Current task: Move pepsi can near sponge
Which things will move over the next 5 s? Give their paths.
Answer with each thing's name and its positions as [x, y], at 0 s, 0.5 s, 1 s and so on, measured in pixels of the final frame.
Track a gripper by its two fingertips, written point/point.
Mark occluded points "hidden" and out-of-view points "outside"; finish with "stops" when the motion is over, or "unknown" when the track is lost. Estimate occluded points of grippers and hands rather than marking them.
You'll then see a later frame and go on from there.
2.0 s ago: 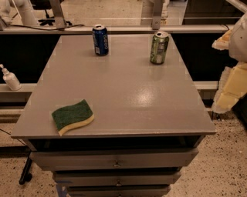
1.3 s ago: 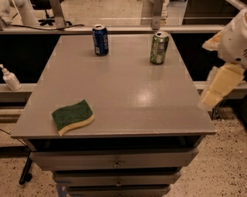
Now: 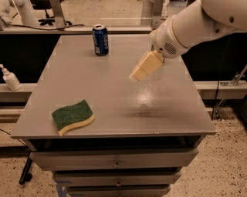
blue pepsi can: [100, 40] [100, 40] [100, 40] [100, 40] [100, 40] [103, 39] [105, 37] [107, 42] [108, 53] [109, 64] [101, 73]
robot gripper: [132, 79]/[150, 35] [123, 75]/[144, 37] [108, 63]/[131, 39] [96, 56]/[115, 37] [89, 48]/[103, 35] [92, 43]/[103, 33] [96, 37]/[102, 32] [97, 43]/[104, 36] [96, 54]/[105, 46] [96, 66]/[106, 55] [88, 75]/[100, 63]

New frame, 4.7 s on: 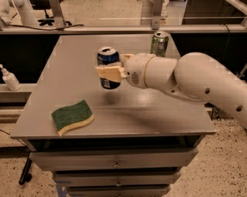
blue pepsi can: [109, 68] [98, 75] [88, 82] [89, 83] [93, 84] [96, 84] [95, 83] [93, 84] [93, 83] [93, 84] [94, 86]
robot gripper: [96, 70]/[106, 58] [85, 77]/[97, 65] [75, 85]/[89, 70] [75, 87]/[89, 72] [80, 87]/[93, 73] [83, 87]/[96, 73] [82, 86]/[95, 72] [80, 86]/[93, 72] [80, 85]/[94, 71] [82, 87]/[99, 71] [87, 94]/[116, 70]

